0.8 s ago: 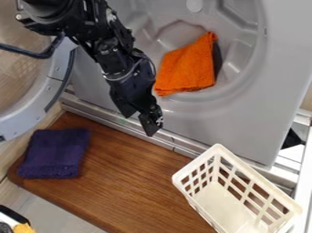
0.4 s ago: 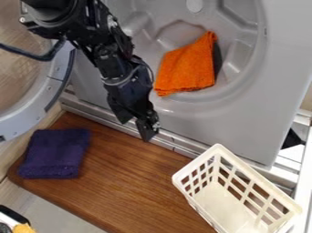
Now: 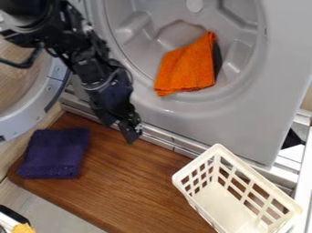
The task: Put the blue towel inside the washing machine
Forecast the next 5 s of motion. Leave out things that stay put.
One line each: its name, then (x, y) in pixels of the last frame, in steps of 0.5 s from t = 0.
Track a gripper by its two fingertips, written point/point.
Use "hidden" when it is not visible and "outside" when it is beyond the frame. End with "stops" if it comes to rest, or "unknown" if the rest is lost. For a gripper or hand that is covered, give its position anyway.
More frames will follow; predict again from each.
blue towel: (55, 154) (55, 154) (55, 154) (55, 154) (55, 154) (55, 154) (54, 154) (60, 154) (98, 145) (128, 127) (146, 103)
black robot gripper: (108, 125)/(130, 143) (98, 135)/(121, 151) (89, 143)/(114, 159) (78, 149)/(103, 165) (66, 156)/(92, 170) (61, 161)/(81, 169) (62, 163)/(74, 166) (67, 162)/(77, 165) (98, 150)/(107, 153) (126, 131)/(133, 135) (144, 108)/(151, 112)

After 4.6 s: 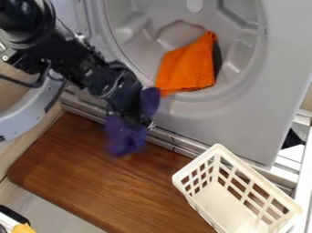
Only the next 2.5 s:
blue towel: (132, 122) (150, 98) (167, 74) (182, 55) (184, 58) (184, 58)
black robot gripper: (131, 126)/(138, 131) (147, 103)/(154, 108) (164, 79)/(170, 84) (177, 61)/(183, 66) (171, 64)/(188, 76) (167, 60)/(188, 75)

